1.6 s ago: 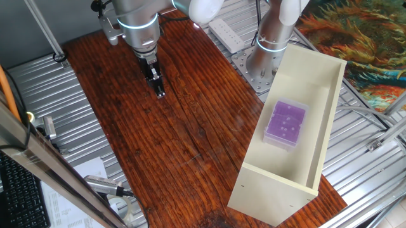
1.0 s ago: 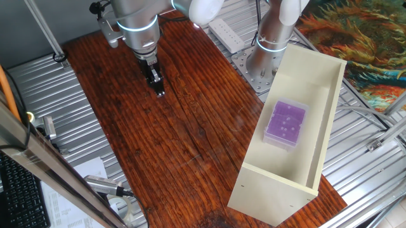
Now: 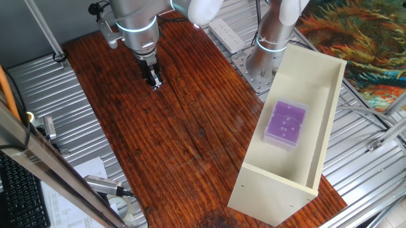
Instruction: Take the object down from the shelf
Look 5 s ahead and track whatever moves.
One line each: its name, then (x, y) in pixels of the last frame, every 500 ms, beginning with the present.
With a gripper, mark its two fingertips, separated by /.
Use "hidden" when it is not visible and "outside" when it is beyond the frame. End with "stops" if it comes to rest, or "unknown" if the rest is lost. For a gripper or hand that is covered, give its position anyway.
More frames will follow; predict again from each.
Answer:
gripper: (154, 88)/(154, 88) (154, 88)/(154, 88) (154, 88)/(154, 88) (154, 89)/(154, 89) (159, 98)/(159, 98) (164, 103)/(164, 103) (164, 103)/(164, 103) (164, 103)/(164, 103) (164, 103)/(164, 103) (164, 103)/(164, 103) (167, 104)/(167, 104)

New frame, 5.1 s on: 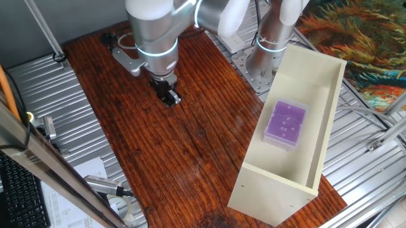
gripper: (168, 105)/(168, 105) (170, 110)/(170, 110) (170, 110)/(170, 110) (175, 114)/(175, 114) (179, 117)/(179, 117) (179, 117)/(179, 117) (183, 118)/(183, 118) (183, 120)/(183, 120) (185, 122)/(185, 122) (188, 128)/(188, 128) (190, 128)/(190, 128)

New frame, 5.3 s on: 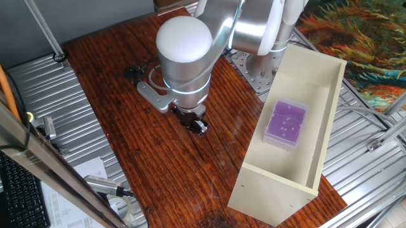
gripper: (191, 129)/(191, 129) (190, 129)/(190, 129) (196, 132)/(196, 132) (203, 140)/(203, 140) (203, 140)/(203, 140) (205, 141)/(205, 141) (206, 145)/(206, 145) (213, 152)/(213, 152) (216, 153)/(216, 153) (222, 146)/(222, 146) (223, 146)/(223, 146)

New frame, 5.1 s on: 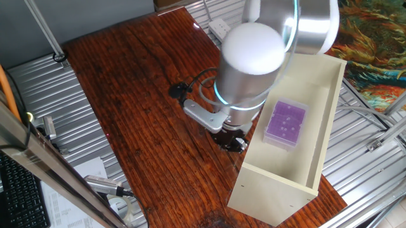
gripper: (222, 146)/(222, 146) (228, 143)/(228, 143) (243, 144)/(240, 143) (263, 151)/(251, 143) (271, 153)/(252, 142) (286, 155)/(254, 137) (291, 153)/(257, 136) (295, 151)/(261, 134) (298, 149)/(264, 133) (299, 147)/(264, 132) (299, 145)/(264, 129)

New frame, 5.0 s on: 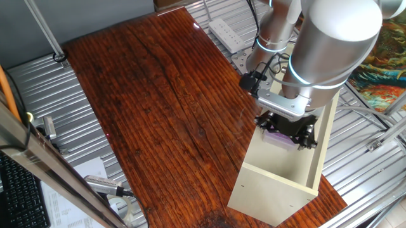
gripper: (299, 145)/(264, 129) (300, 143)/(265, 128) (300, 138)/(265, 125) (301, 134)/(266, 122) (302, 134)/(267, 121) (302, 134)/(267, 121) (302, 134)/(267, 121) (302, 134)/(267, 121) (300, 134)/(268, 122) (297, 137)/(268, 124) (295, 136)/(265, 122)

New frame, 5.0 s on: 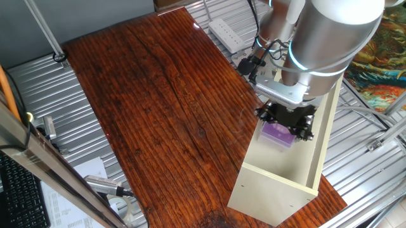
clear plastic box with purple insert: (282, 125) (266, 121) (253, 119) (251, 117) (244, 113) (236, 109) (229, 106) (221, 102) (216, 99) stops
gripper: (295, 136)/(265, 122) (278, 131)/(249, 118) (265, 130)/(236, 117) (265, 130)/(237, 116) (263, 132)/(238, 113) (250, 124)/(226, 105) (233, 112)/(209, 97) (226, 111)/(201, 96) (222, 108)/(197, 94) (222, 107)/(198, 94) (217, 108)/(197, 92)

